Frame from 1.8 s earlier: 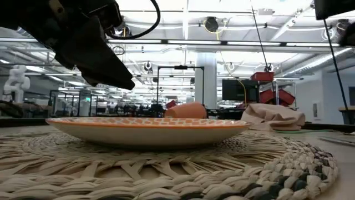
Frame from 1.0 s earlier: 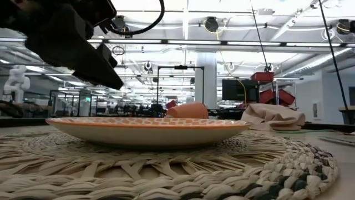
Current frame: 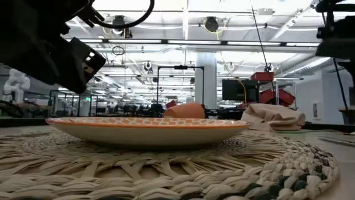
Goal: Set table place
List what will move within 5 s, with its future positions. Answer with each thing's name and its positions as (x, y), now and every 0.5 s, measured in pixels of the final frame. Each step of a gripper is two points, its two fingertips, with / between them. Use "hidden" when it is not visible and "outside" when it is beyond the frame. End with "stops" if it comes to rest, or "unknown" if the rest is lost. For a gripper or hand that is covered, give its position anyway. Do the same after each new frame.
left gripper: (80, 93)/(85, 89) (91, 88)/(96, 83) (99, 85)/(104, 80) (108, 81)/(112, 76) (103, 80)/(108, 75) (97, 78)/(102, 72) (96, 71)/(101, 66) (96, 64)/(100, 59) stops

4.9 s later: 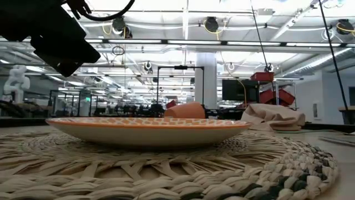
left gripper: (95, 62)/(100, 56) (97, 62)/(101, 57) (96, 63)/(100, 57) (96, 63)/(100, 58) (95, 63)/(100, 57) (93, 63)/(97, 58) (89, 65)/(94, 59) (86, 66)/(90, 60) (83, 67)/(87, 62) (77, 70)/(82, 64) (71, 66)/(75, 61)

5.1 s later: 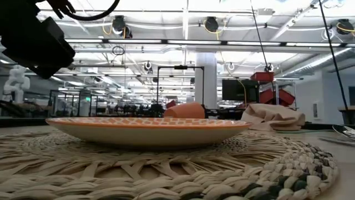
left gripper: (69, 66)/(74, 60) (72, 66)/(76, 60) (72, 70)/(77, 64) (75, 74)/(79, 68) (84, 79)/(88, 75) (90, 85)/(94, 81) (91, 88)/(95, 83) (90, 88)/(94, 83) (79, 88)/(83, 82) (62, 87)/(68, 81) (53, 86)/(58, 80)
right gripper: outside outside outside outside outside (291, 31)/(287, 24) (311, 93)/(301, 88) (341, 121)/(331, 115) outside outside outside

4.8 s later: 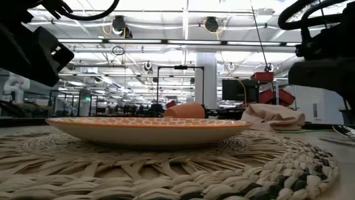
orange-rimmed patterned plate: (149, 131) (149, 131) (149, 131) (149, 131) (149, 131) (149, 131) (149, 131) (149, 131) (149, 131) (149, 131) (170, 131)
round woven placemat: (161, 164) (161, 164) (161, 164) (161, 164) (161, 164) (161, 164) (161, 164) (161, 164) (161, 164) (161, 164) (172, 165)
metal table knife: (339, 141) (342, 141) (333, 141) (329, 140) (327, 139) (328, 140) (329, 140) stops
left gripper: (53, 86)/(58, 80) (53, 86)/(59, 79) (53, 85)/(59, 79) (54, 85)/(60, 79) (54, 85)/(60, 78) (54, 85)/(60, 78) (54, 85)/(60, 78) (51, 93)/(57, 87) (43, 113)/(50, 109) (44, 131)/(53, 127) (63, 138)/(72, 135)
right gripper: outside outside outside outside outside (354, 146)/(349, 144) (352, 141)/(347, 139) (333, 128)/(327, 126) (292, 116)/(282, 113) (277, 131)/(268, 129) (297, 146)/(289, 144)

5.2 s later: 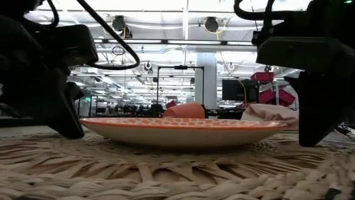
orange-rimmed patterned plate: (184, 131) (201, 131) (212, 132) stops
round woven placemat: (179, 165) (189, 165) (196, 165) stops
left gripper: (74, 138)/(83, 136) (100, 136)/(106, 134) (114, 132)/(119, 129) (116, 119)/(120, 117) (121, 97)/(126, 95) (128, 72)/(132, 70) (135, 48)/(138, 46) (128, 39)/(131, 37) (117, 34)/(121, 32) (112, 31)/(116, 29) (109, 39)/(113, 38)
right gripper: (310, 147)/(301, 144) (324, 147)/(315, 144) (319, 140)/(310, 136) (311, 116)/(303, 113) (290, 103)/(282, 100) (265, 93)/(258, 91) (241, 84)/(234, 81) (226, 91)/(219, 87) (213, 103)/(207, 97) (202, 110)/(196, 104) (197, 109)/(194, 104)

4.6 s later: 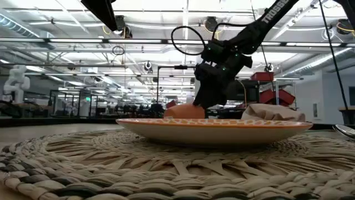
orange cup: (185, 113) (184, 112) (196, 109) (233, 103) (240, 95) (199, 99) (188, 103) (195, 105) (192, 108) stops
left gripper: (113, 31)/(117, 29) (107, 43)/(111, 41) (104, 51)/(108, 50) (108, 49)/(113, 48) (115, 47)/(119, 45) outside outside (47, 16)/(51, 13) (42, 16)/(46, 14) (38, 16)/(42, 14) (36, 15)/(40, 13)
right gripper: (200, 110)/(194, 104) (195, 108)/(195, 104) (206, 104)/(207, 102) (245, 97)/(244, 93) (253, 91)/(252, 87) (213, 96)/(212, 92) (200, 99)/(198, 96) (205, 99)/(203, 97) (202, 102)/(199, 100) stops

